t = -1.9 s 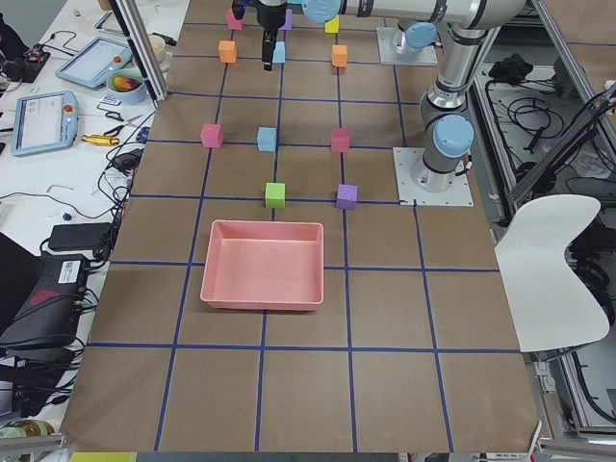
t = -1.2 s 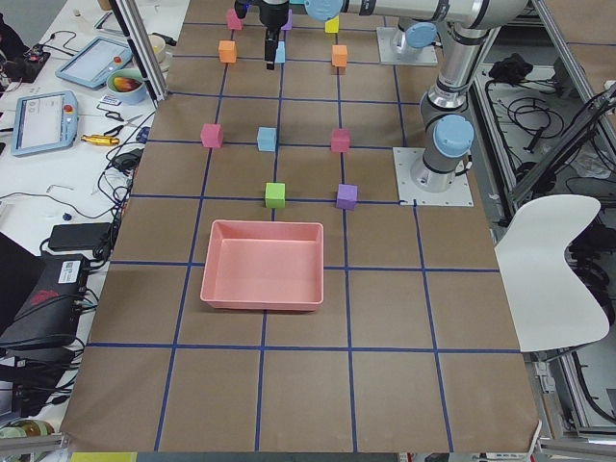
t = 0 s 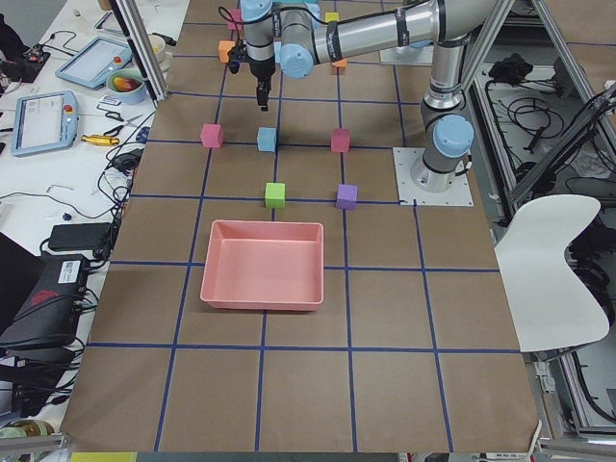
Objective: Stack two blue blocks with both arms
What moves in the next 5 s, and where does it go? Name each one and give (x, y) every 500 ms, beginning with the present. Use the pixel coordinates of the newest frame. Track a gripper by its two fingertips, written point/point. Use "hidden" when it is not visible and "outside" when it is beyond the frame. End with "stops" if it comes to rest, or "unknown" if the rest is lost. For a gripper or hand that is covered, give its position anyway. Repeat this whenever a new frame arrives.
light blue block: (267, 139) (267, 139) (267, 139) (267, 139) (267, 139) (265, 137) (262, 133) (258, 130) (252, 123) (247, 118) (243, 111)
light blue block: (277, 52) (277, 52) (277, 52) (276, 51) (275, 50) hidden hidden hidden hidden hidden (255, 91)
left gripper: (264, 111)/(264, 99) (262, 130)/(263, 119) (262, 140)/(263, 128) (262, 143)/(263, 131) (263, 146)/(264, 134) (261, 145)/(262, 133) (258, 140)/(259, 130) (255, 135)/(256, 126) (248, 129)/(250, 120) (242, 124)/(244, 115) (239, 117)/(240, 108)
right gripper: outside (272, 44)/(272, 35) (273, 46)/(273, 37) (273, 49)/(273, 41) (274, 53)/(274, 45) (269, 57)/(269, 49) (261, 61)/(261, 53) (252, 66)/(253, 58) (252, 77)/(252, 70) (252, 88)/(253, 80) (253, 89)/(254, 81)

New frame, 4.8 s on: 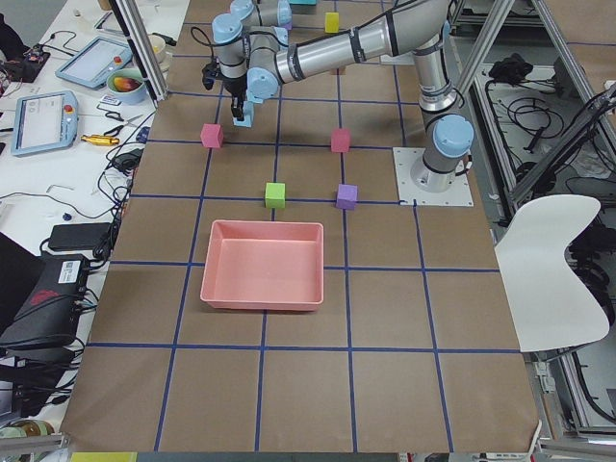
light blue block: (244, 115) (242, 105) (241, 95) (243, 85) (247, 75) (250, 77) stops
left gripper: (239, 121)/(241, 112) (238, 111)/(240, 102) (238, 101)/(239, 92) (241, 91)/(242, 81) (244, 82)/(245, 72) (247, 84)/(248, 74) (249, 85)/(250, 75) (248, 83)/(249, 72) (251, 81)/(252, 70) (263, 80)/(263, 70) (274, 80)/(275, 70)
right gripper: (253, 94)/(254, 87) (253, 80)/(254, 72) (252, 66)/(253, 58) outside outside outside outside outside outside outside outside

